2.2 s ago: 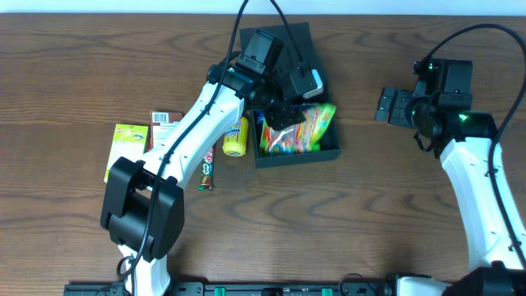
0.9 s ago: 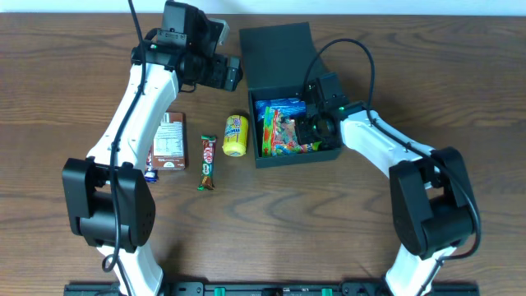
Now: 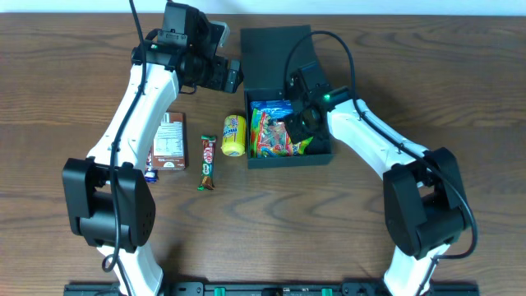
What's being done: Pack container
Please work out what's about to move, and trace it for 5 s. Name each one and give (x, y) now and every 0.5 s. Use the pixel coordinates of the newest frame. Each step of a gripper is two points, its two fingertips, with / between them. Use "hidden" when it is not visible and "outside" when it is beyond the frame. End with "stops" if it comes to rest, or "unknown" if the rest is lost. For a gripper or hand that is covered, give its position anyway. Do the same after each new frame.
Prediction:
robot's left gripper: (209, 67)/(243, 77) (200, 66)/(234, 74) (200, 66)/(234, 74) (200, 66)/(234, 74) (200, 68)/(234, 76) (209, 72)/(223, 76) (215, 75)/(215, 75) (214, 78)/(215, 78) (213, 85)/(214, 85) (212, 87)/(213, 87) (170, 89)/(207, 96)
robot's right gripper: (297, 131)/(297, 131) (266, 122)/(266, 122) (262, 131)/(262, 131) (291, 128)/(291, 128) (306, 134)/(306, 134) (339, 101)/(339, 101) (340, 147)/(340, 147) (331, 141)/(331, 141) (326, 112)/(326, 112) (322, 116)/(322, 116) (318, 93)/(352, 92)

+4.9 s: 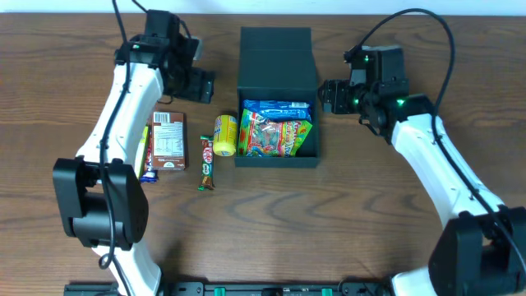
robot's left gripper: (177, 84)/(213, 91) (167, 99)/(204, 108) (150, 124)/(187, 129) (147, 137)/(184, 136) (155, 143)/(191, 140) (152, 142)/(189, 138) (155, 141)/(186, 138) (157, 141)/(184, 138) (151, 131)/(188, 129) (151, 141)/(188, 140) (154, 144)/(190, 144)

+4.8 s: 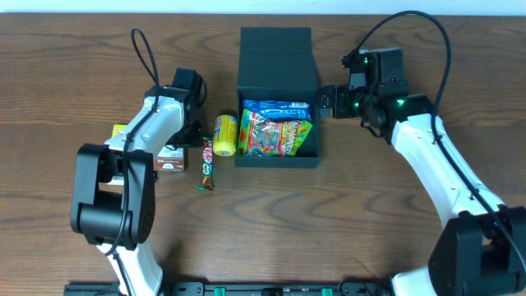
brown snack carton: (168, 142) (170, 142) (171, 143) (173, 124) (206, 105) (239, 111) (257, 127) stops
robot's left gripper: (152, 141)/(188, 141) (155, 144)/(189, 144) (157, 146)/(188, 146) (159, 139)/(184, 139) (181, 92)/(208, 92) (240, 109)/(268, 108) (247, 122)/(274, 120) (242, 123)/(279, 122) (232, 96)/(274, 96) (122, 118)/(166, 108) (94, 144)/(137, 131)
robot's right gripper: (317, 97)/(354, 95) (317, 97)/(354, 95) (317, 97)/(354, 94) (320, 97)/(357, 94) (348, 98)/(385, 101) (351, 102)/(388, 106) (351, 106)/(388, 110) (351, 106)/(388, 110) (351, 106)/(388, 110) (351, 104)/(388, 108) (351, 102)/(388, 107)

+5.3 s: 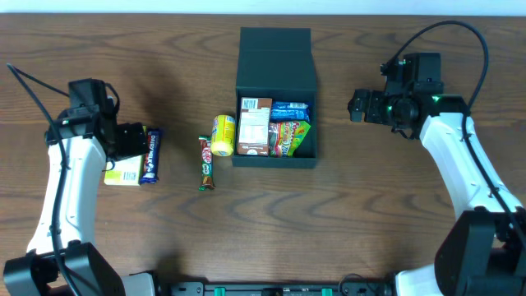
lime-green snack carton: (126, 155) (126, 155) (126, 155) (126, 155) (126, 155) (126, 155) (127, 155) (131, 147) (161, 117) (229, 112) (255, 111)
robot's left gripper: (98, 153)/(139, 144) (102, 148)/(142, 142) (107, 147)/(146, 148) (109, 147)/(147, 150) (107, 147)/(144, 147) (108, 153)/(145, 151) (114, 153)/(142, 151) (110, 142)/(140, 139) (150, 108)/(179, 107) (232, 96)/(262, 102) (244, 107)/(273, 106)

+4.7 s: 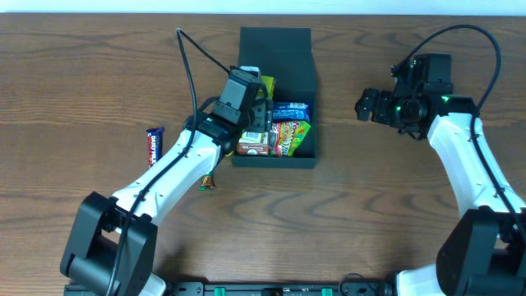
lime-green snack carton: (256, 109) (255, 113) (254, 123) stops
robot's left gripper: (242, 103)/(271, 106) (244, 111)/(273, 109) (244, 107)/(280, 105) (260, 108)/(261, 108) (252, 114)/(252, 114) (247, 119)/(248, 119) (247, 118)/(247, 118) (246, 105)/(247, 105) (186, 117)/(190, 117) (177, 132)/(188, 133) (200, 126)/(226, 131)

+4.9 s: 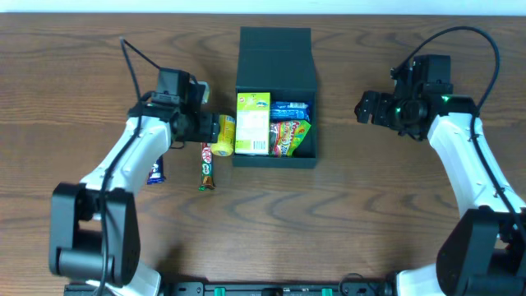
yellow Mentos bottle: (223, 136) (222, 131) (222, 126) (218, 97) (250, 99) (302, 111) (305, 130) stops
red and green KitKat bar: (207, 163) (206, 161) (205, 159) (203, 123) (201, 115) stops
robot's left gripper: (193, 124)/(220, 128) (216, 135)/(238, 141) (217, 124)/(236, 129) (207, 89)/(228, 93) (239, 91)/(260, 92) (295, 113)/(317, 116) (301, 124)/(323, 125) (289, 107)/(326, 110) (140, 100)/(184, 88) (171, 111)/(203, 90) (190, 124)/(219, 101)
robot's right gripper: (358, 109)/(394, 118) (358, 112)/(394, 121) (358, 111)/(394, 120) (358, 112)/(394, 121) (359, 108)/(396, 117) (374, 111)/(411, 122) (376, 114)/(413, 126) (376, 114)/(413, 126) (371, 108)/(408, 119) (358, 109)/(395, 117) (357, 113)/(394, 121)

